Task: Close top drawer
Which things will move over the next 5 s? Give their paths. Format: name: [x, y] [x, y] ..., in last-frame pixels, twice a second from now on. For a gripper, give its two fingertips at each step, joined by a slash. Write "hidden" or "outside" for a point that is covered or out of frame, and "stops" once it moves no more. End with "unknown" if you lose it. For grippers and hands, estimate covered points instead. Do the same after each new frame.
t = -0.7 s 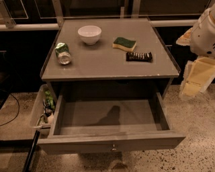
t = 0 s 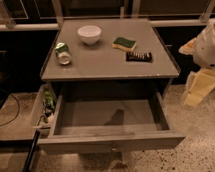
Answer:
robot gripper with yellow fingers: [179, 50]/[186, 105] [176, 79]/[179, 121] [172, 109]/[172, 138] [168, 118]/[169, 135] [164, 128]/[166, 133] [159, 136]/[159, 140] [151, 141]/[151, 144] [142, 144]/[142, 147] [139, 145]/[140, 149] [139, 145]/[140, 149] [140, 143]/[141, 159]

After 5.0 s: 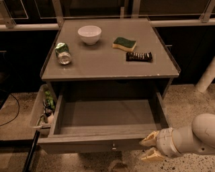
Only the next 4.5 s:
gray top drawer: [111, 114] [110, 105] [110, 100] [110, 96] [110, 91] [109, 87] [109, 86] stops
robot gripper with yellow fingers: [140, 143]/[141, 159] [141, 127]/[143, 166] [134, 121]/[135, 153] [127, 121]/[127, 132] [129, 116]/[130, 119] [136, 105]/[136, 108] [143, 99]/[143, 101] [145, 97]/[143, 110] [146, 103]/[144, 114] [147, 110]/[146, 116]

